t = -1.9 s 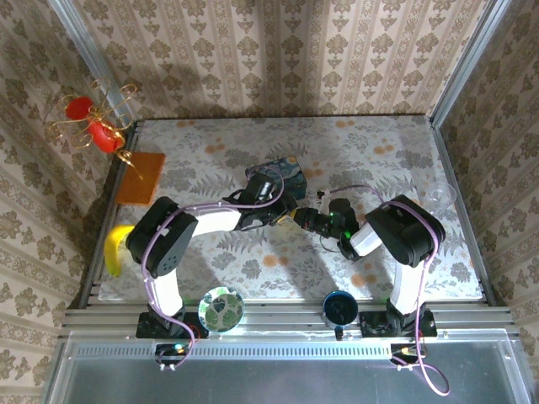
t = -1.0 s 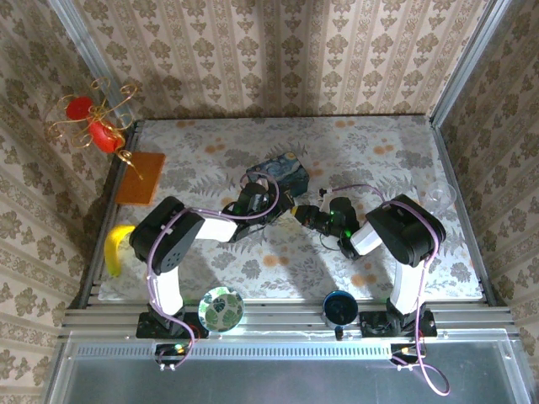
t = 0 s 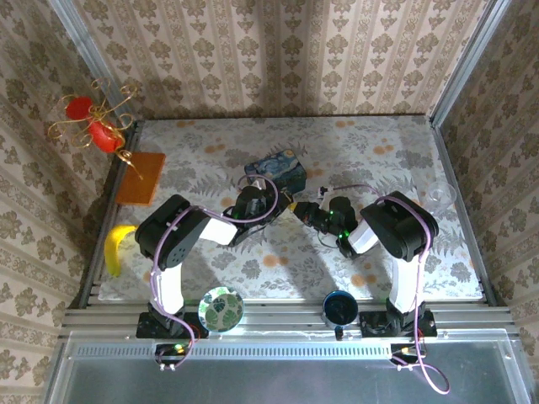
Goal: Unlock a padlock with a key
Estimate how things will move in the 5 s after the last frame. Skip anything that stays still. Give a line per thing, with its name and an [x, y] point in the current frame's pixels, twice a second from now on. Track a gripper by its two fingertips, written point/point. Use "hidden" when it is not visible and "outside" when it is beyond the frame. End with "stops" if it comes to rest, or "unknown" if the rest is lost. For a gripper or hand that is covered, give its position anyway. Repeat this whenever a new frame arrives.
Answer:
robot's right gripper: [291, 206]/[291, 206] [291, 205]/[291, 205] [290, 204]/[290, 204] [290, 203]/[293, 205] [293, 203]/[299, 203] [295, 216]/[303, 215] [288, 213]/[296, 211] [289, 213]/[296, 211] [290, 211]/[297, 209] [290, 210]/[293, 209] [292, 208]/[292, 208]

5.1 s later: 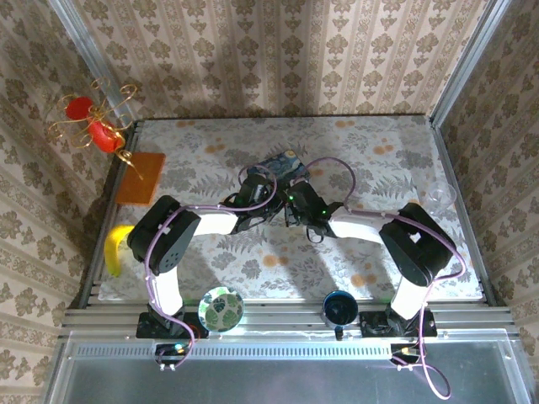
robot's left gripper: [291, 196]/[291, 196] [289, 195]/[289, 195] [289, 201]/[289, 201] [278, 208]/[286, 197] [274, 200]/[291, 184] [269, 198]/[289, 183] [240, 187]/[262, 172] [227, 179]/[251, 167] [227, 179]/[252, 169] [228, 176]/[253, 167] [231, 177]/[257, 169]
robot's right gripper: [291, 208]/[291, 208] [291, 208]/[291, 208] [296, 200]/[297, 200] [298, 196]/[300, 197] [299, 197]/[302, 199] [293, 188]/[299, 190] [285, 191]/[295, 191] [283, 198]/[293, 198] [282, 198]/[290, 198] [284, 199]/[288, 199] [288, 201]/[290, 202]

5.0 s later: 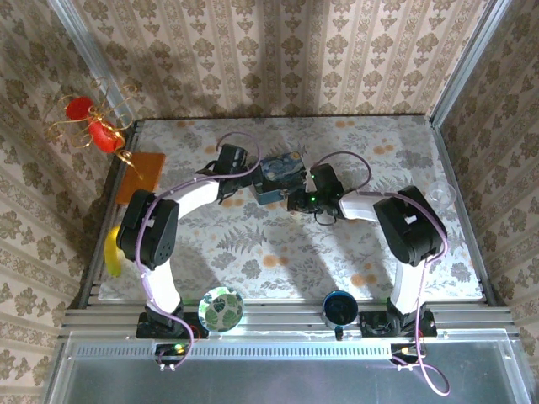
blue patterned tin box: [280, 178] [283, 183] [283, 185] [283, 185] stops
small padlock: [289, 198] [298, 202] [300, 203] [300, 203] [300, 203] [300, 204] [301, 206] [301, 207] [300, 204] stops
robot's left gripper: [232, 177]/[258, 170] [240, 192]/[266, 185] [238, 196]/[265, 188] [246, 186]/[258, 182] [238, 190]/[262, 181] [250, 194]/[275, 186] [259, 191]/[272, 186] [258, 184]/[267, 180] [258, 182]/[266, 179] [255, 182]/[265, 178] [244, 191]/[270, 182]
robot's right gripper: [288, 202]/[290, 202] [296, 206]/[298, 206] [298, 205]/[300, 206] [298, 204]/[300, 204] [298, 204]/[300, 204] [299, 206]/[300, 207] [300, 208]/[301, 209] [300, 208]/[302, 209] [298, 203]/[299, 204] stops

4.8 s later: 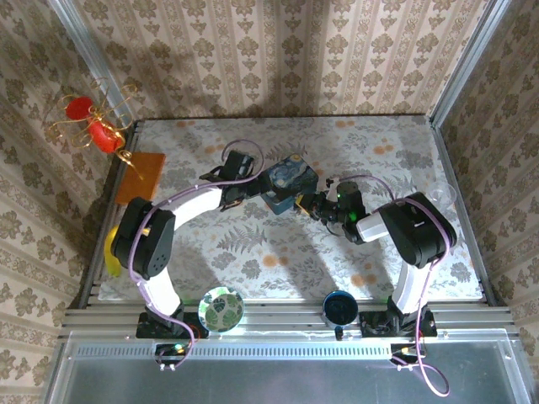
small padlock: [300, 200] [299, 202] [298, 206] [298, 204] [297, 202] [299, 197] [297, 204] [297, 207] [296, 211] stops
robot's left gripper: [242, 190]/[267, 180] [252, 198]/[278, 190] [262, 192]/[274, 188] [263, 190]/[273, 187] [263, 190]/[271, 187] [263, 189]/[271, 186] [260, 188]/[268, 185] stops
robot's right gripper: [297, 201]/[298, 202] [296, 202]/[297, 203] [297, 207]/[297, 208] [297, 204]/[298, 205] [298, 201]/[299, 202] [298, 196]/[299, 197] [298, 202]/[298, 204] [299, 202]/[300, 205] [302, 206]/[304, 208] [295, 207]/[300, 211] [296, 217]/[304, 219]

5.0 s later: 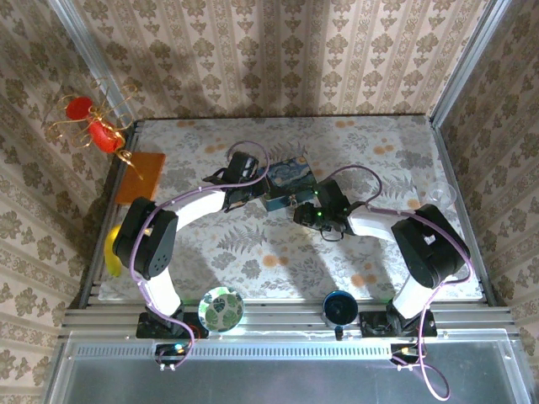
small padlock: [296, 213] [294, 209] [295, 208] [296, 207] [297, 207] [297, 206] [296, 205] [296, 202] [298, 199] [300, 197] [303, 196]
robot's left gripper: [257, 187]/[265, 184] [257, 187]/[265, 184] [257, 187]/[265, 184] [257, 187]/[265, 184] [258, 186]/[264, 184] [259, 185]/[264, 184] [262, 185]/[266, 184] [265, 185]/[268, 184] [267, 185]/[269, 184] [269, 185]/[271, 184] [261, 207]/[263, 206]
robot's right gripper: [296, 217]/[304, 219] [291, 211]/[300, 213] [293, 212]/[300, 213] [296, 213]/[297, 213] [298, 210]/[299, 210] [298, 209]/[298, 209] [296, 207]/[296, 207] [297, 203]/[297, 203] [300, 200]/[300, 200] [303, 196]/[303, 197] [310, 190]/[310, 190]

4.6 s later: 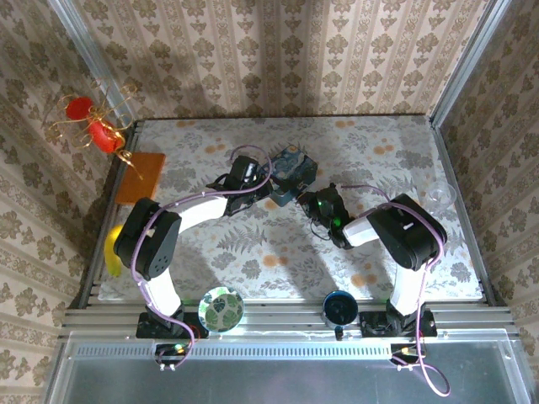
blue patterned tin box: [289, 175] [290, 174] [291, 174] [292, 173] [291, 170] [289, 167] [287, 160] [284, 163] [277, 178] [274, 185] [274, 186]
small padlock: [301, 197] [303, 196] [306, 195] [309, 194] [309, 185] [310, 176] [310, 165] [306, 169] [297, 193] [293, 203] [310, 198]
small silver key: [298, 205] hidden hidden hidden hidden hidden hidden hidden hidden hidden [318, 202]
robot's left gripper: [269, 185]/[271, 184] [260, 207]/[262, 206] [246, 171]/[273, 163] [259, 157]/[286, 159] [265, 160]/[289, 163] [270, 159]/[285, 160] [271, 156]/[275, 157] [268, 157]/[271, 157] [255, 172]/[262, 173] [254, 160]/[281, 163] [265, 152]/[291, 157]
robot's right gripper: [303, 196]/[303, 196] [311, 189]/[311, 190] [311, 190]/[311, 191] [311, 190]/[312, 190] [315, 187]/[316, 187] [313, 174]/[313, 174] [310, 163]/[310, 163] [307, 158]/[307, 158] [295, 195]/[295, 195] [295, 203]/[295, 203] [310, 200]/[310, 200]

